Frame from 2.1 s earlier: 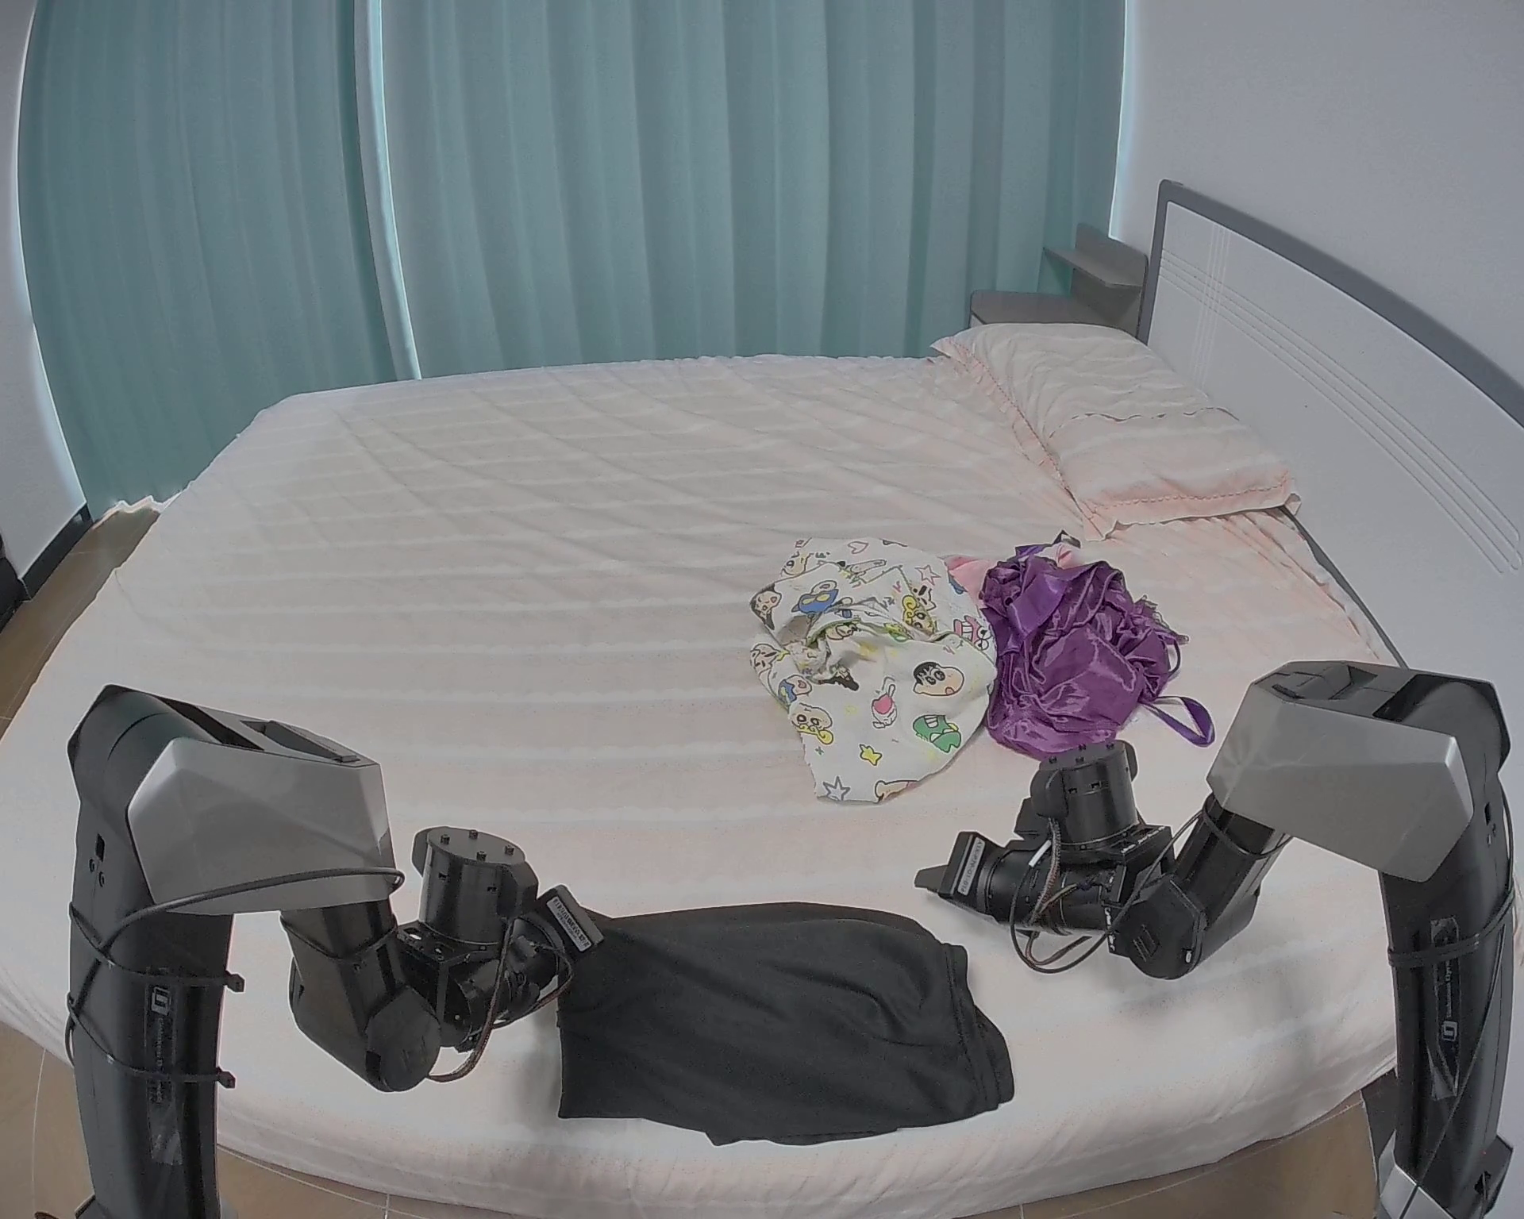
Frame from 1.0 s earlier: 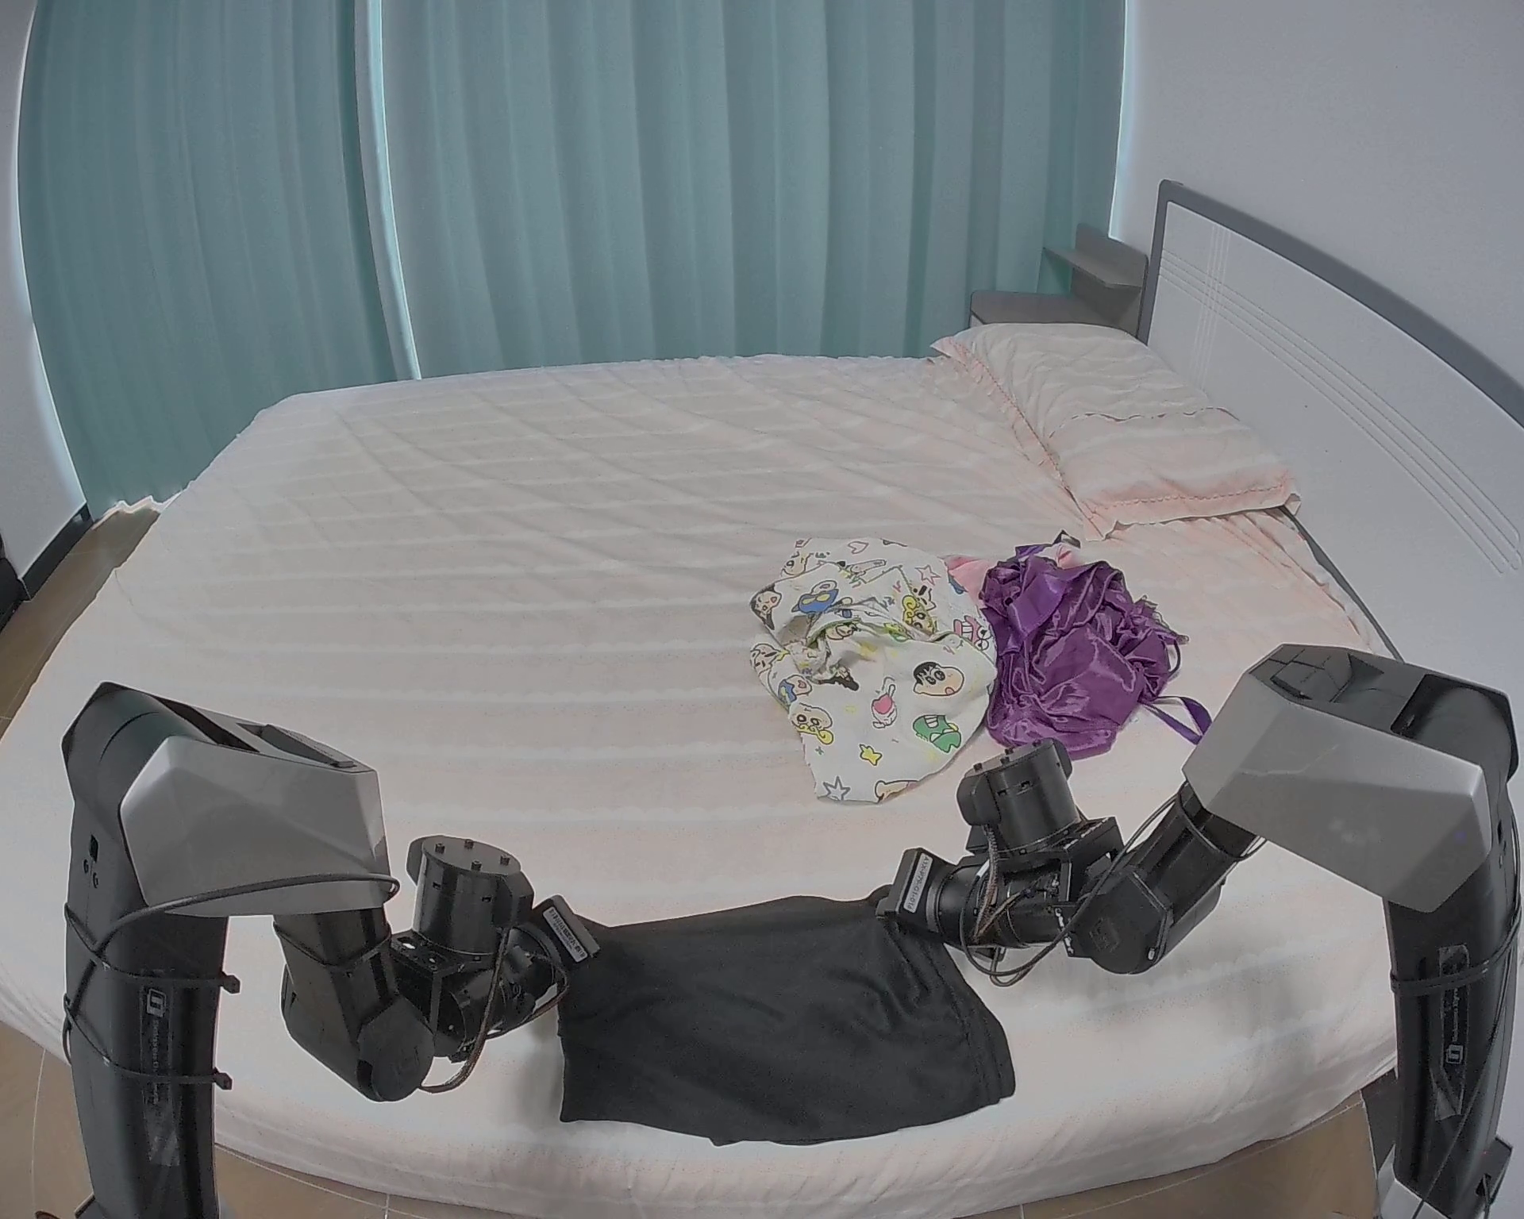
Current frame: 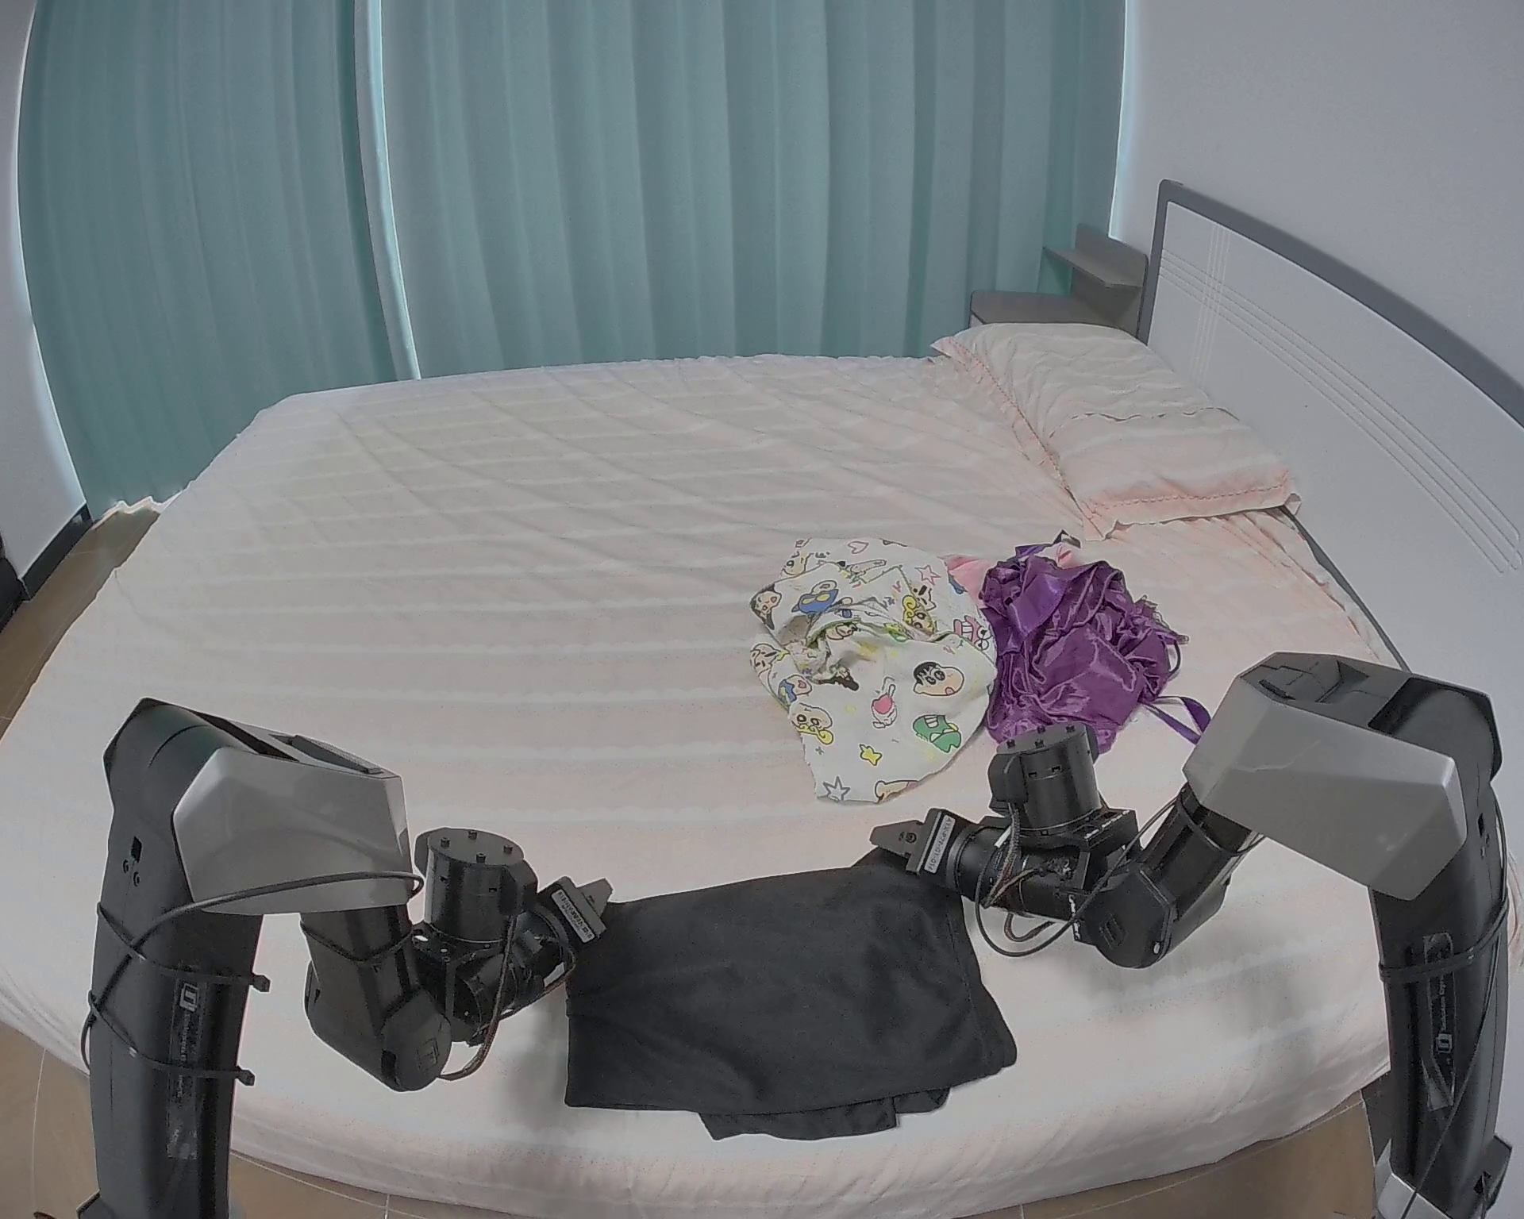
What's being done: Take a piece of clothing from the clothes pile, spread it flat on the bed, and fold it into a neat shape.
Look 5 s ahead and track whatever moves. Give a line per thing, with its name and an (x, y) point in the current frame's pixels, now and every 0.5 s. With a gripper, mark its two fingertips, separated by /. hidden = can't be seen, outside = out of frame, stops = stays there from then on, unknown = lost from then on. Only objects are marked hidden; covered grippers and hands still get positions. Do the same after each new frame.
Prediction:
black garment: (783, 1000) (783, 1000) (780, 983) (778, 960) stops
robot's left gripper: (550, 918)/(602, 886) (489, 942)/(566, 887) (486, 999)/(550, 929) (483, 1012)/(548, 944) (483, 1013)/(549, 945) (501, 978)/(565, 908) (613, 931)/(685, 866) (608, 965)/(692, 917) (580, 984)/(659, 926) (548, 994)/(614, 922) (547, 1003)/(612, 929)
robot's right gripper: (882, 830)/(949, 860) (932, 876)/(1017, 892) (912, 978)/(999, 968) (934, 997)/(993, 988) (979, 1016)/(983, 1015) (945, 1028)/(1030, 1001) (953, 979)/(1039, 961) (958, 918)/(1041, 921) (934, 806)/(1013, 836) (898, 799)/(979, 830) (880, 801)/(961, 831)

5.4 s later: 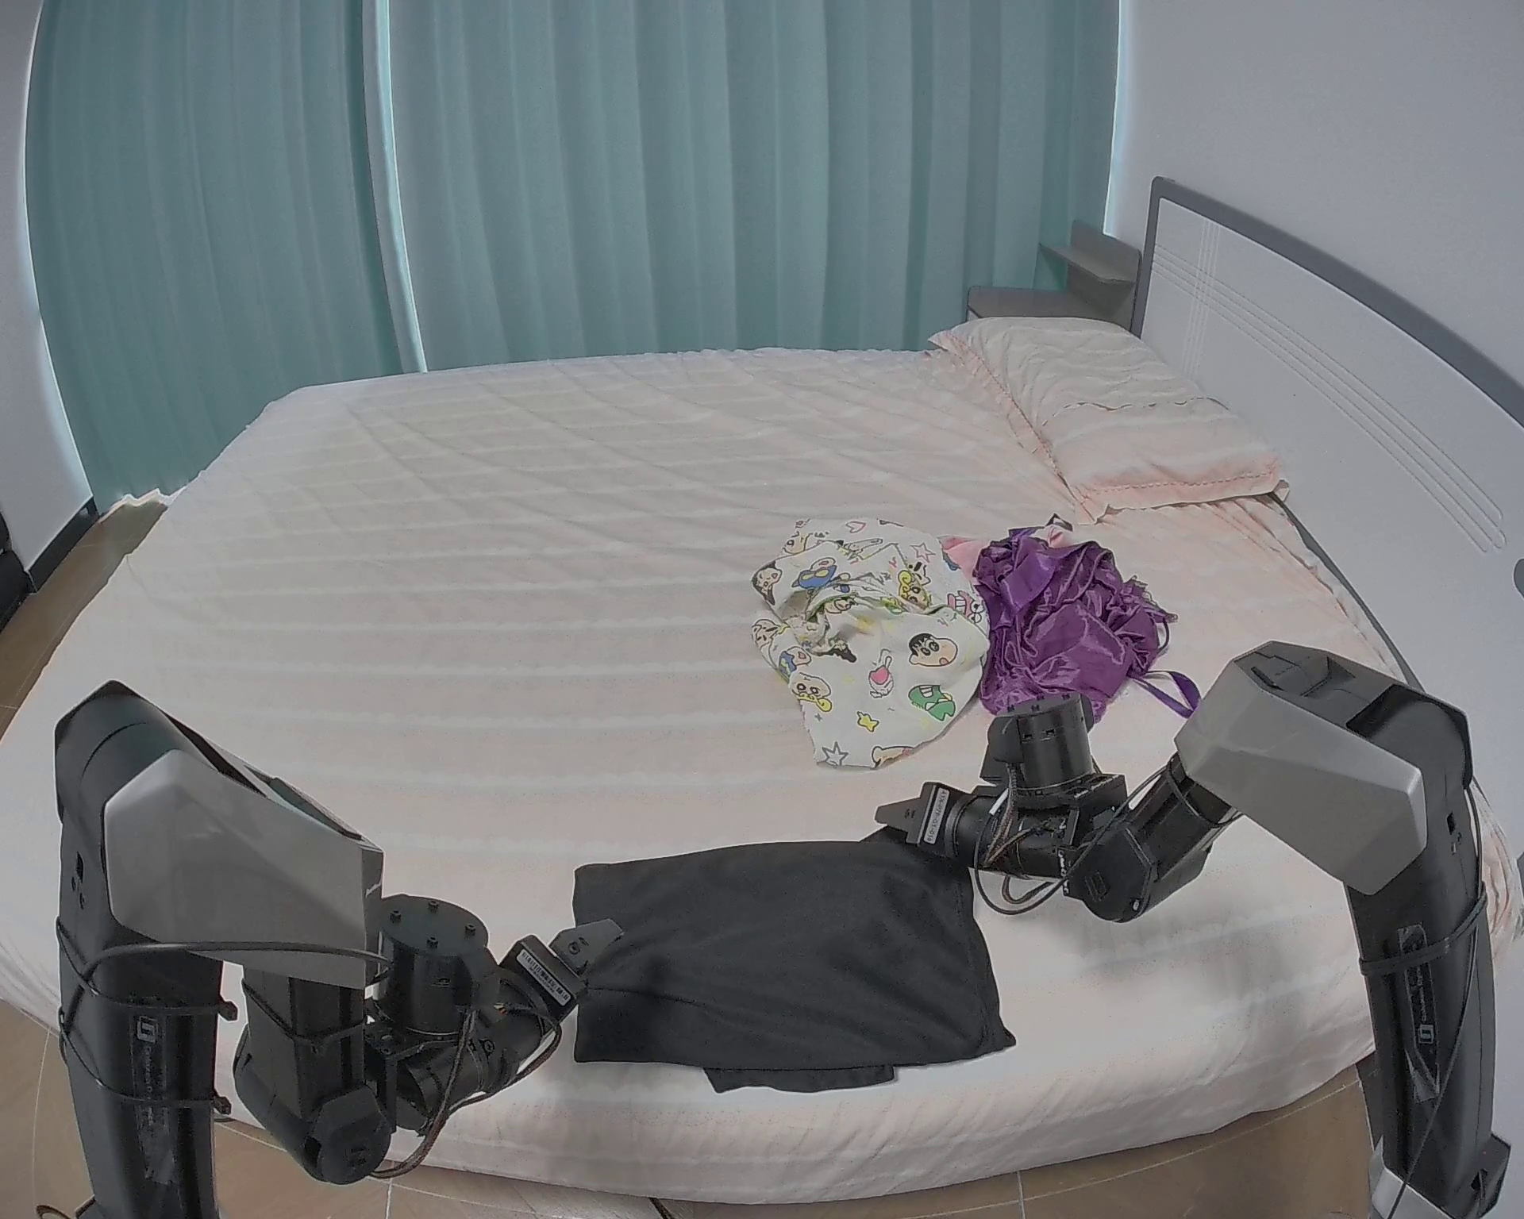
robot's left gripper: (547, 1002)/(612, 929) (547, 1001)/(611, 928) (548, 1002)/(612, 929) (539, 981)/(605, 909) (415, 850)/(491, 787) (240, 830)/(315, 775) (89, 874)/(155, 840) (2, 949)/(69, 944) outside/(54, 963) (50, 996)/(153, 1049) (86, 1022)/(197, 1089)
robot's right gripper: (883, 809)/(937, 828) (923, 812)/(928, 814) (923, 801)/(954, 813) (969, 757)/(1051, 795) (1143, 697)/(1225, 739) (1352, 769)/(1415, 782) (1432, 973)/(1491, 944) (1443, 1007)/outside (1415, 1044)/(1500, 985) stops

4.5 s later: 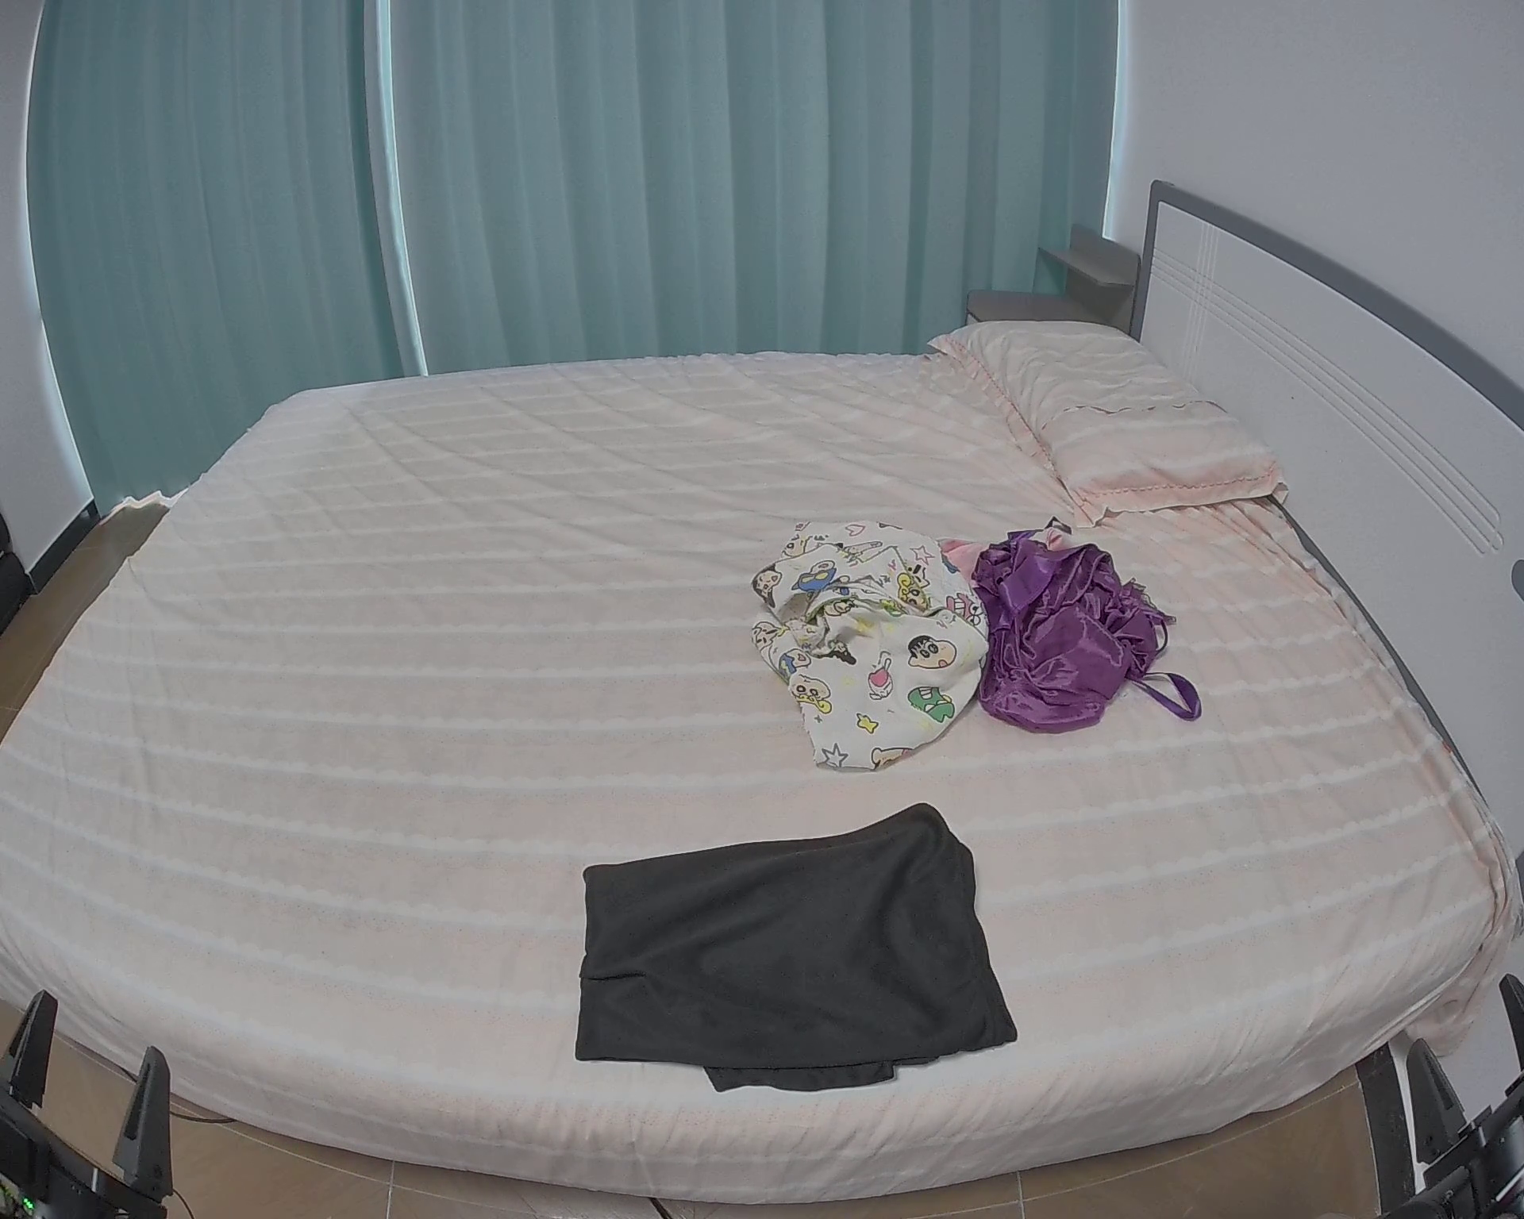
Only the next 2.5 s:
robot's left gripper: (50, 996)/(153, 1049) (86, 1022)/(197, 1089) stops

